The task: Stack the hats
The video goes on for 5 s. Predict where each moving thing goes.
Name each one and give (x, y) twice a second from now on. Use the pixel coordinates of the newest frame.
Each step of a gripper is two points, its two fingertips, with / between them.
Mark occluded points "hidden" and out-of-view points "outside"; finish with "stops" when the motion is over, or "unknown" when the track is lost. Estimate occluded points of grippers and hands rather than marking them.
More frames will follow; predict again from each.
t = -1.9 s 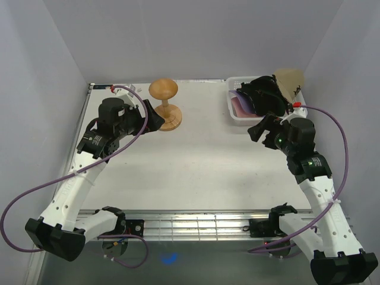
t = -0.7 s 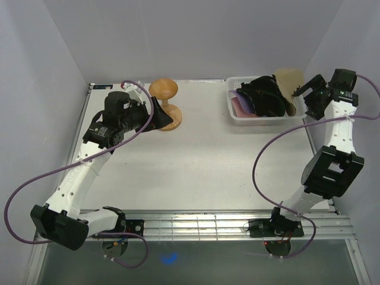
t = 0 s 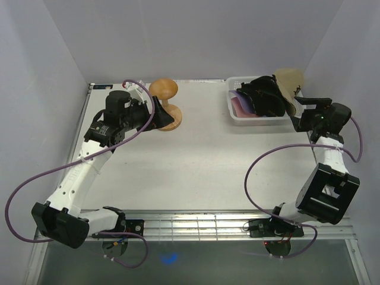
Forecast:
tan cap: (289, 88) (289, 88) (287, 86) (283, 79) (296, 34) (214, 28) (166, 78) (173, 100) (172, 104) (167, 105) (167, 105)
robot's left gripper: (157, 122)/(174, 119) (158, 121)/(175, 117) (159, 121)/(176, 118) (159, 120)/(176, 117) (158, 111)/(175, 109) (149, 84)/(167, 79) (142, 77)/(161, 70) (143, 87)/(162, 80) (144, 91)/(163, 85) (144, 90)/(163, 85) (147, 91)/(165, 86)
robot's right gripper: (296, 97)/(292, 116) (298, 96)/(289, 112) (293, 91)/(286, 102) (292, 91)/(291, 92) (304, 53)/(304, 54) (244, 43)/(243, 43) (181, 88)/(181, 88) (189, 109)/(189, 110) (189, 114)/(192, 122) (197, 117)/(204, 128) (269, 86)/(268, 101)

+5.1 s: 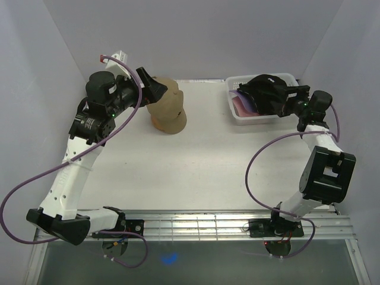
black cap with white NY logo: (269, 93) (269, 93) (269, 93) (269, 93) (269, 93) (269, 91) (270, 72) (266, 33) (227, 34) (164, 58) (167, 75)
dark green NY cap: (264, 97) (264, 97) (264, 97) (264, 97) (264, 97) (264, 96) (265, 88) stops
pink cap: (246, 106) (246, 106) (246, 106) (246, 106) (246, 106) (246, 106) (252, 106) stops
robot's left gripper: (148, 91)/(166, 87) (149, 92)/(167, 88) (151, 92)/(169, 87) (151, 90)/(169, 85) (149, 90)/(168, 85) (149, 90)/(168, 85) (148, 90)/(167, 85) (148, 89)/(167, 85) (147, 83)/(166, 79) (145, 78)/(164, 73) (144, 79)/(163, 74)
robot's right gripper: (274, 86)/(270, 101) (279, 84)/(273, 98) (283, 61)/(276, 75) (272, 72)/(267, 87) (270, 80)/(267, 89) (268, 85)/(268, 86) (273, 59)/(273, 60) (272, 45)/(272, 46) (229, 47)/(228, 48) (179, 79)/(179, 80) (180, 94)/(180, 94)

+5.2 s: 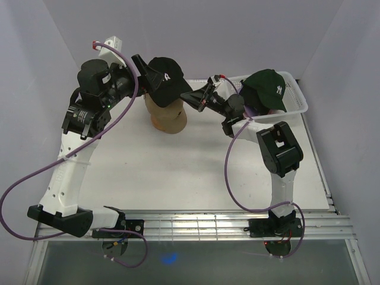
black cap with white NY logo: (168, 82) (169, 91) (170, 99) (170, 103) (171, 106) stops
robot's left gripper: (144, 79)/(163, 75) (145, 83)/(164, 78) (145, 86)/(164, 82) (146, 90)/(165, 86) (147, 96)/(166, 91) (146, 97)/(165, 93) (145, 98)/(163, 93) (145, 96)/(164, 91) (149, 93)/(167, 88) stops
robot's right gripper: (180, 96)/(180, 96) (182, 112)/(182, 113) (183, 121)/(183, 122) (183, 127)/(183, 128) (184, 132)/(184, 132) (183, 131)/(183, 133) (183, 129)/(187, 138) (191, 117)/(197, 126) (261, 84)/(262, 95) (275, 96)/(274, 108) (274, 99)/(273, 112)

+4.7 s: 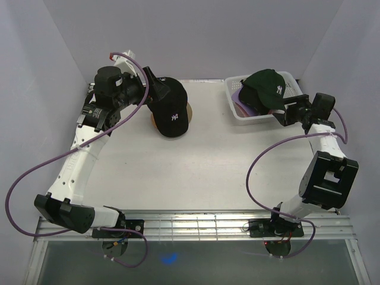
dark green NY cap: (265, 88) (265, 88) (265, 88) (265, 88) (263, 86) (267, 68) (267, 32) (199, 35) (175, 60) (169, 84) (172, 91)
purple cap: (250, 102) (250, 102) (250, 102) (250, 102) (251, 101) (255, 100) stops
robot's left gripper: (152, 92)/(169, 88) (151, 93)/(168, 88) (150, 90)/(167, 86) (148, 90)/(166, 86) (147, 90)/(165, 86) (146, 91)/(165, 86) (146, 90)/(165, 85) (146, 87)/(164, 82) (146, 87)/(164, 81) (145, 87)/(164, 81) (146, 90)/(164, 85)
robot's right gripper: (274, 100)/(274, 113) (275, 98)/(274, 112) (275, 98)/(274, 112) (276, 98)/(274, 109) (275, 100)/(275, 100) (279, 77)/(279, 77) (279, 47)/(279, 47) (217, 50)/(217, 50) (178, 71)/(178, 71) (181, 96)/(181, 97) (186, 106)/(186, 106)

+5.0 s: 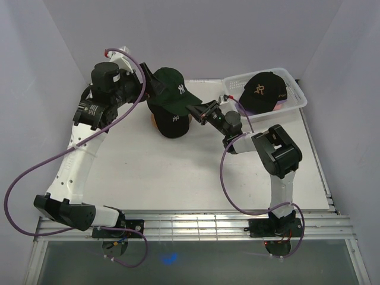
dark green NY cap: (172, 91) (174, 98) (173, 102) (172, 106) (171, 106) (168, 106) stops
robot's left gripper: (146, 90)/(164, 85) (149, 100)/(167, 94) (145, 100)/(163, 95) (143, 103)/(160, 97) (143, 104)/(160, 98) (142, 104)/(159, 97) (142, 105)/(159, 98) (142, 100)/(159, 94) (145, 96)/(160, 90) stops
robot's right gripper: (186, 106)/(186, 106) (186, 114)/(186, 115) (186, 119)/(186, 121) (184, 126)/(184, 128) (182, 126)/(182, 128) (179, 126)/(180, 130) (181, 142)/(185, 148) (189, 135)/(195, 142) (259, 80)/(263, 91) (241, 93)/(248, 108) (240, 94)/(247, 111)

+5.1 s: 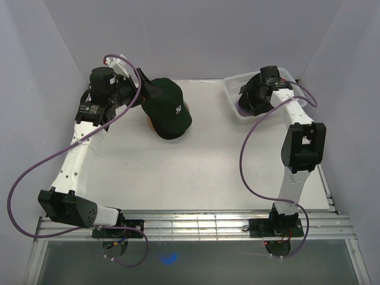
robot's right gripper: (240, 94)/(248, 112) (242, 98)/(249, 114) (247, 98)/(253, 113) (255, 101)/(258, 109) (254, 96)/(258, 109) (249, 98)/(253, 113) (249, 100)/(253, 112) (255, 104)/(257, 109) (262, 97)/(265, 107) (254, 98)/(258, 114) (251, 99)/(255, 116)

